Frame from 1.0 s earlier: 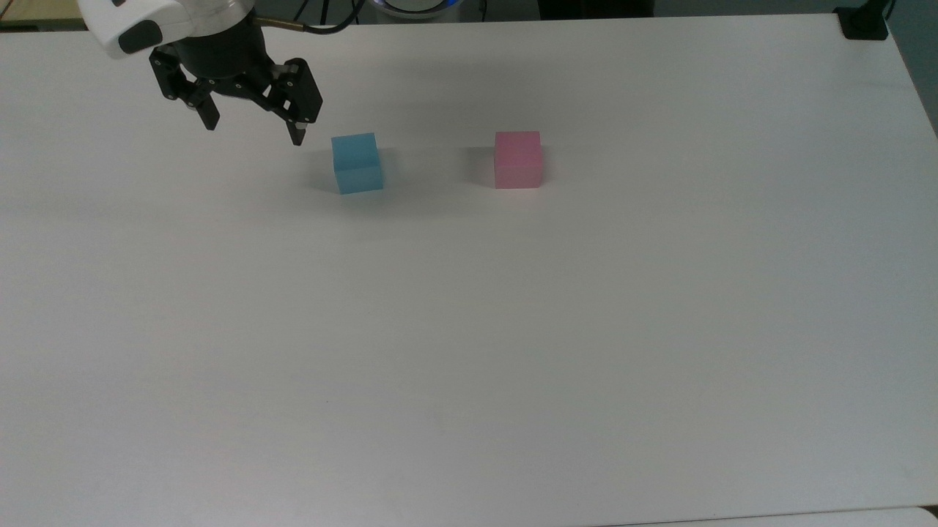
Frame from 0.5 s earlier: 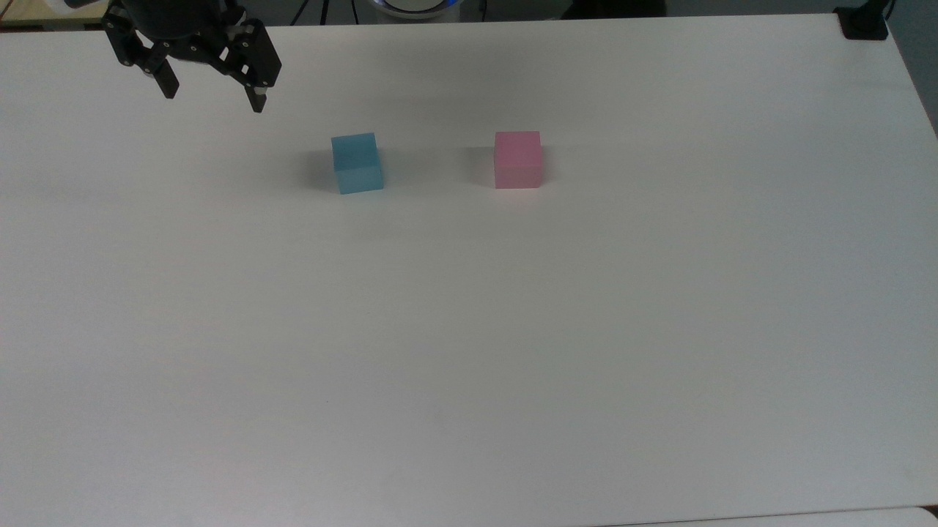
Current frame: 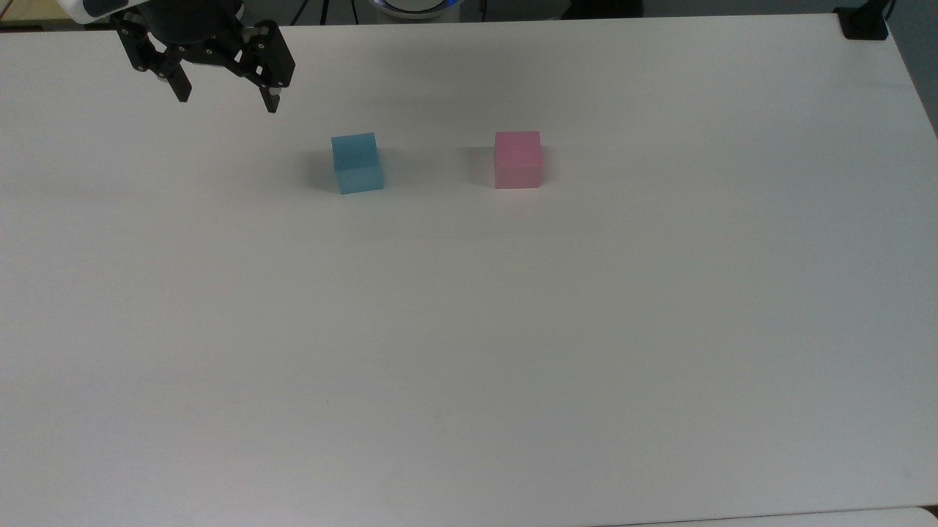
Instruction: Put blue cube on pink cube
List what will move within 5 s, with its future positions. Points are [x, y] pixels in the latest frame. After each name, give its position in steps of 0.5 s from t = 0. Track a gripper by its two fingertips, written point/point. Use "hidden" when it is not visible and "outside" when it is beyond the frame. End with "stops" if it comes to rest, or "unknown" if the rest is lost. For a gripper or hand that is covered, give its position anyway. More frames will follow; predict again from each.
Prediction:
blue cube: [358, 162] [358, 162] [358, 162] [358, 162] [358, 162] [357, 162] [353, 159] [395, 121] [487, 110] [526, 135] [527, 143]
gripper: [192, 96]/[271, 106] [244, 75]/[325, 78] [263, 86]/[337, 81] [299, 133]/[365, 126] [319, 152]/[381, 142] [329, 165]/[380, 156] [333, 157]/[370, 151] [350, 104]/[392, 100] [490, 99]/[531, 97] [515, 136]/[552, 135] [506, 139]/[554, 138]

